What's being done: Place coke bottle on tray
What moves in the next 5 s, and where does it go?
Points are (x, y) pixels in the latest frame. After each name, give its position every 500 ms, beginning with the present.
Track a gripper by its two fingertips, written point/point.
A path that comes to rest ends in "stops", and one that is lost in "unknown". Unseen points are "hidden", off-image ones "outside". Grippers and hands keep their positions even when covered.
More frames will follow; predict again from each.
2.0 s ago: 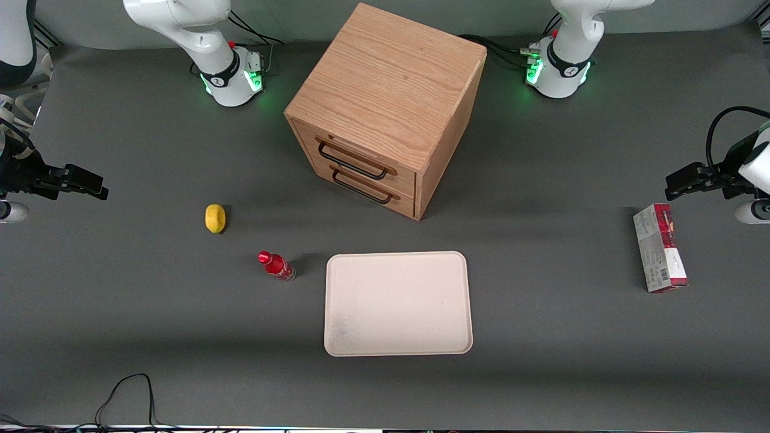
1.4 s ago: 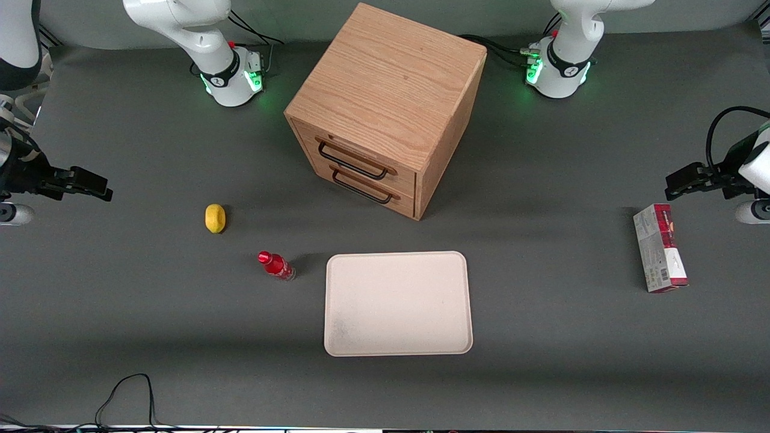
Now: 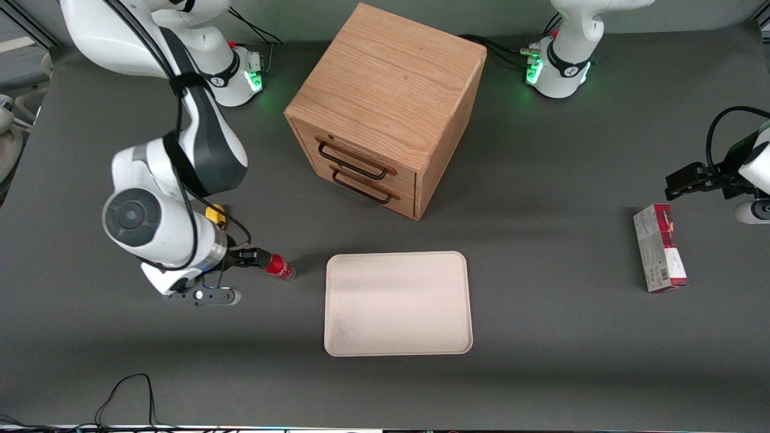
red coke bottle: (277, 266) (277, 266) (277, 266) (277, 266) (277, 266) (272, 264) (254, 244) (242, 227) (284, 270) (324, 298) (329, 302)
gripper: (221, 263)/(262, 264) (245, 268)/(282, 267) (247, 260)/(283, 259) (250, 258)/(281, 258) (261, 260)/(273, 260) (259, 261)/(271, 261) (227, 233)/(241, 233) (209, 205)/(225, 204) (258, 264)/(274, 262) (302, 287)/(317, 284) (314, 295)/(327, 292)

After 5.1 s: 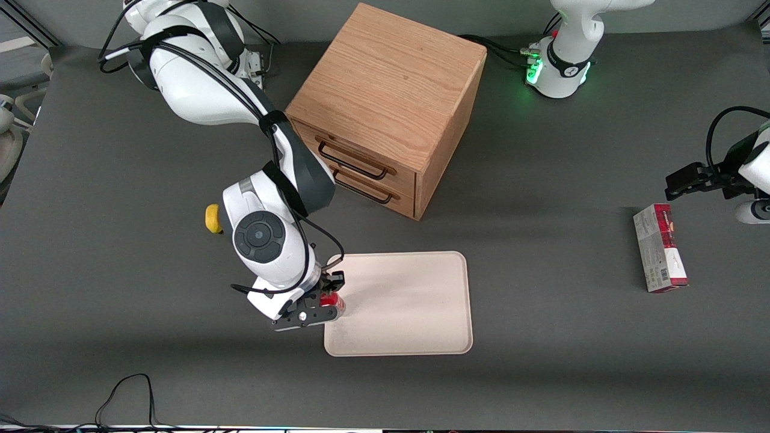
gripper: (315, 295)/(328, 292) (319, 302)/(332, 300) (320, 303)/(332, 301) (317, 304)/(335, 301) (307, 305)/(344, 298) (274, 269)/(317, 262) (195, 216)/(246, 210) (92, 199)/(142, 194) (53, 199)/(104, 194) (40, 197)/(91, 194) (52, 193)/(99, 193)

